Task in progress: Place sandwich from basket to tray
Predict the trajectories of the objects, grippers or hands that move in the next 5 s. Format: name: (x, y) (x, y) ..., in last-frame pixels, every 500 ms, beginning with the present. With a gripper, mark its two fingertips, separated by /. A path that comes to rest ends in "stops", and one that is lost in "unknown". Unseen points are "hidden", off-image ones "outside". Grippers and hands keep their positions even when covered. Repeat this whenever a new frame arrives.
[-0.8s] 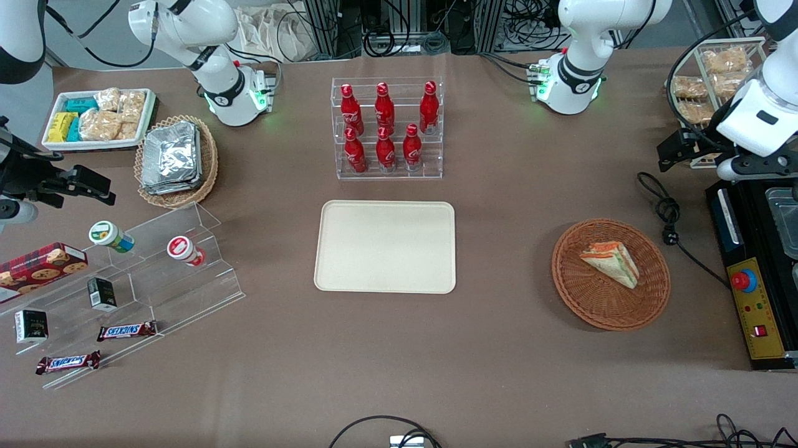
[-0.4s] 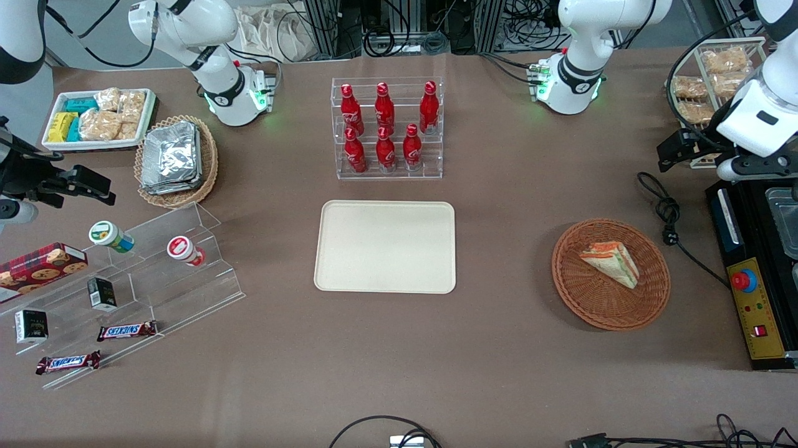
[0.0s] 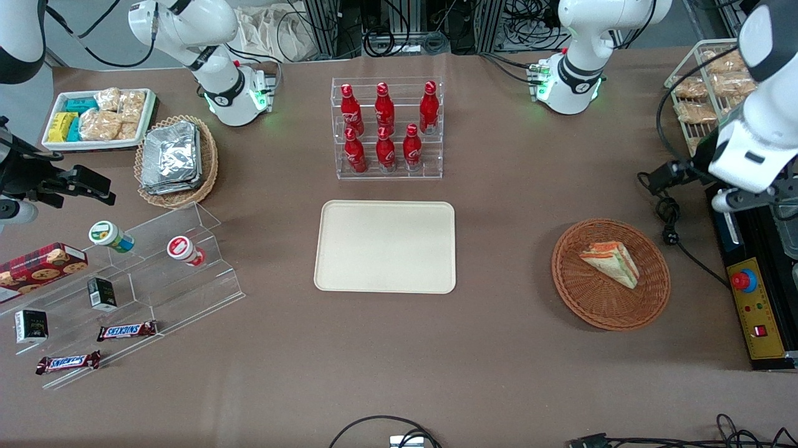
wrapped triangular sandwich: (612, 263) (612, 263) (612, 263) (612, 263) (612, 263) (618, 263) (632, 263) (606, 266) (532, 246) (495, 250) (462, 256)
gripper: (654, 189)/(701, 180) (630, 244)/(664, 223) (608, 252)/(634, 230) (602, 260)/(626, 238) (604, 262)/(626, 241) (608, 257)/(616, 249) (630, 254)/(635, 251) (608, 249)/(616, 249) (530, 223)/(537, 224) (495, 225)/(502, 226) (458, 230)/(465, 231)

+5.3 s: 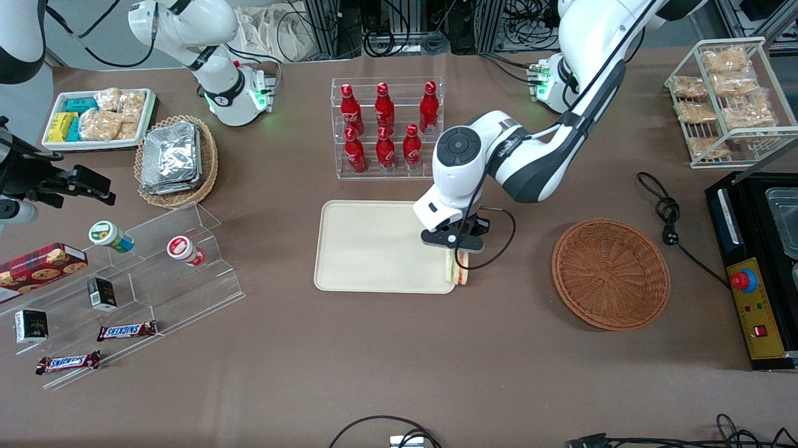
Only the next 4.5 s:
wrapped triangular sandwich: (458, 263) (438, 256) (436, 255) (433, 250) stops
gripper: (456, 238)/(462, 239) (437, 237)/(443, 238) (435, 236)/(440, 237) (427, 233)/(441, 235) (416, 231)/(449, 234) (435, 252)/(471, 252) (505, 265)/(547, 261) (568, 242)/(612, 238) (629, 202)/(675, 197) (637, 181)/(686, 177)

